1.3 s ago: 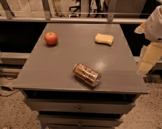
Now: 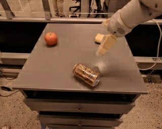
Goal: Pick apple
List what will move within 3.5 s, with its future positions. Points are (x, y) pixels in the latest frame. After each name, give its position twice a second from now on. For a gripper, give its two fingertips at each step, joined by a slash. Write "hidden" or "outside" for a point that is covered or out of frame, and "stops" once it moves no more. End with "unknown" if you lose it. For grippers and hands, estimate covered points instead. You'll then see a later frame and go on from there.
red apple: (51, 39) (51, 39) (51, 39) (51, 39) (51, 39) (51, 38) (51, 38) (51, 34)
robot gripper: (98, 55)/(102, 24) (82, 51)/(89, 23) (79, 51)/(87, 23) (63, 49)/(73, 25) (52, 49)/(63, 28) (47, 47)/(58, 29) (46, 42)/(53, 31) (46, 38)/(53, 28)

